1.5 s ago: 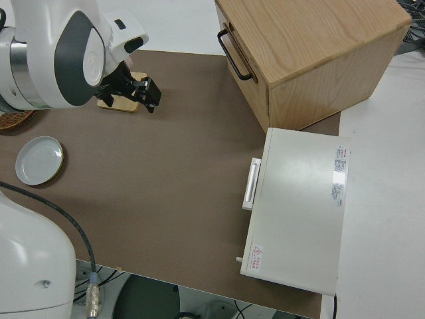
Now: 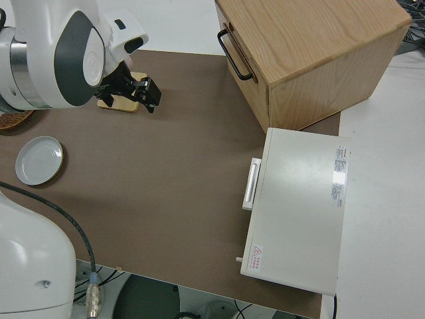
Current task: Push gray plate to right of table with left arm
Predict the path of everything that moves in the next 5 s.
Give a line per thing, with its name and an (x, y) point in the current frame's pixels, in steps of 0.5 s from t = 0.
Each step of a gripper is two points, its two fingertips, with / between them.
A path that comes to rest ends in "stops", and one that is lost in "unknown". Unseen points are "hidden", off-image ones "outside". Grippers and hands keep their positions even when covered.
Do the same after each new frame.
gray plate: (39, 160) (39, 160) (39, 160) (39, 160) (39, 160) (39, 160) (39, 160) (41, 160) (43, 160) (46, 160) (52, 161)
robot's left gripper: outside outside outside (10, 141)/outside (20, 152)/(0, 149) (23, 158)/(8, 157) (24, 160)/(14, 159) (22, 160)/(21, 160) (25, 160)/(24, 160) (29, 161)/(28, 161) (36, 163)/(35, 163)

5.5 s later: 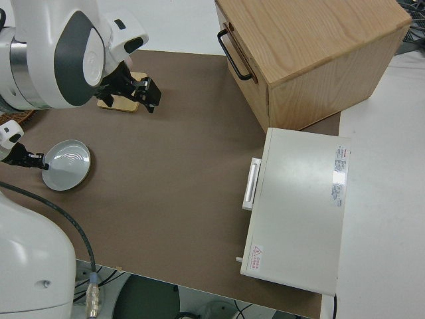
gray plate: (66, 165) (78, 169) (89, 174) (101, 178) (115, 182) (127, 184) (137, 186) (141, 186) stops
robot's left gripper: (50, 168)/(50, 168) (60, 172)/(59, 172) (72, 176)/(71, 176) (82, 179)/(81, 179) (95, 183)/(95, 183) (106, 184)/(105, 185) (116, 186)/(115, 186) (121, 187)/(117, 188) (126, 184)/(108, 187) (111, 176)/(92, 179) (80, 162)/(61, 164)

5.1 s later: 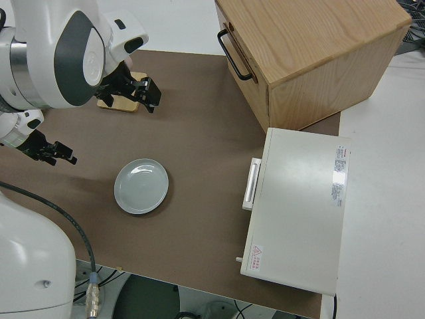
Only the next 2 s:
robot's left gripper: (76, 161)/(56, 162) (49, 147)/(28, 146) (20, 128)/outside outside outside

